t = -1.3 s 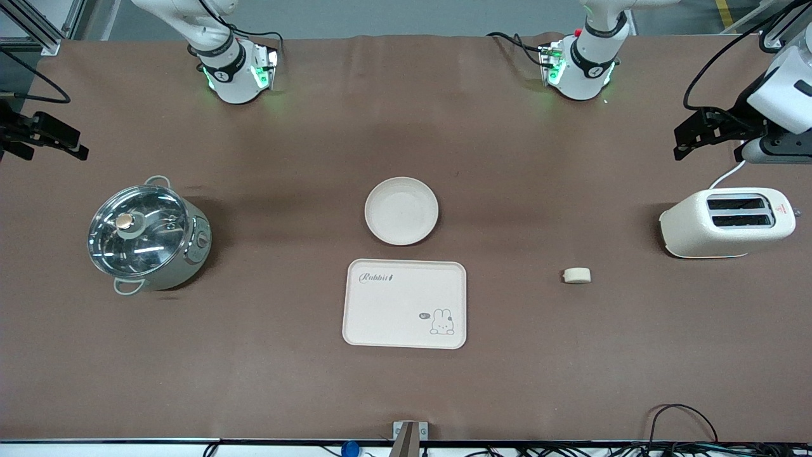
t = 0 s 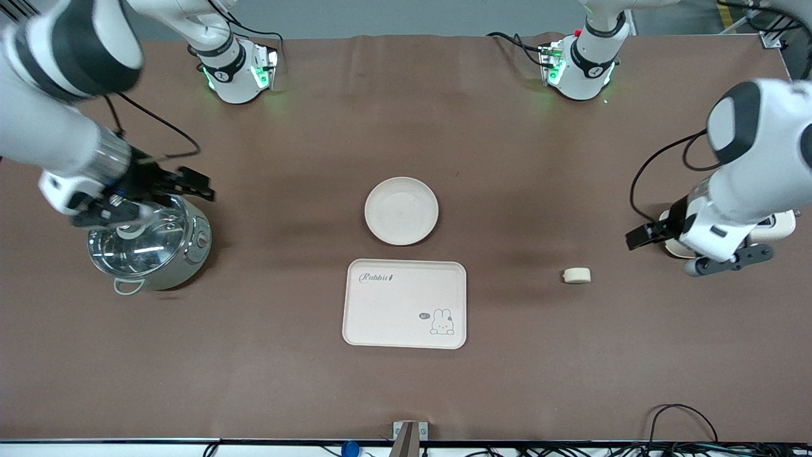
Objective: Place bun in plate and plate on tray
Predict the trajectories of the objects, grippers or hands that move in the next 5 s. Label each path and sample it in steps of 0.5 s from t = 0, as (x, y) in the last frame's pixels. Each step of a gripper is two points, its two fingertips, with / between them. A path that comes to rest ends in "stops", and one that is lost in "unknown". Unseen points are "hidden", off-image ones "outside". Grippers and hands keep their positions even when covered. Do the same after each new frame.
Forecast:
small white bun: (577, 275) (577, 275) (577, 275) (577, 275) (562, 273) (514, 263) (469, 253) hidden hidden hidden hidden
robot's left gripper: (632, 245)/(672, 235) (594, 276)/(621, 256) (576, 290)/(596, 266) (570, 288)/(588, 266) (569, 286)/(579, 273) (511, 277)/(519, 264) (430, 240)/(438, 226) (403, 220)/(413, 206) (395, 229)/(413, 204) (430, 263)/(452, 237) (530, 280)/(565, 259)
robot's right gripper: (170, 202)/(209, 196) (259, 222)/(289, 220) (316, 211)/(345, 210) (339, 212)/(367, 212) (345, 208)/(373, 205) (344, 210)/(372, 206) (346, 210)/(373, 206) (346, 210)/(373, 206) (348, 211)/(372, 208) (359, 211)/(367, 209) (363, 211)/(364, 210)

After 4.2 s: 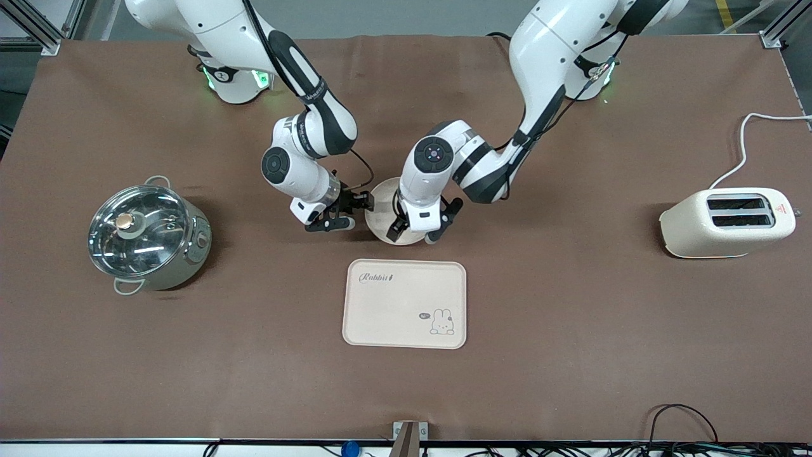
small white bun: hidden hidden hidden (408, 237) (398, 277) (403, 292) (406, 297) stops
round cream plate: (401, 211) (403, 215) (405, 218) (402, 236) (392, 277) (397, 292) stops
robot's left gripper: (395, 236)/(414, 211) (472, 278)/(499, 254) (575, 271)/(615, 254) (649, 219)/(700, 209) (684, 152)/(742, 150) (673, 148)/(729, 148) stops
robot's right gripper: (351, 211)/(371, 208) (361, 211)/(366, 210) (363, 211)/(364, 211) (379, 230)/(380, 230) (354, 284)/(355, 284) (362, 289)/(364, 289) (364, 293)/(366, 293) (356, 296)/(369, 296) (335, 298)/(366, 298) (206, 281)/(244, 279) (45, 221)/(96, 218)

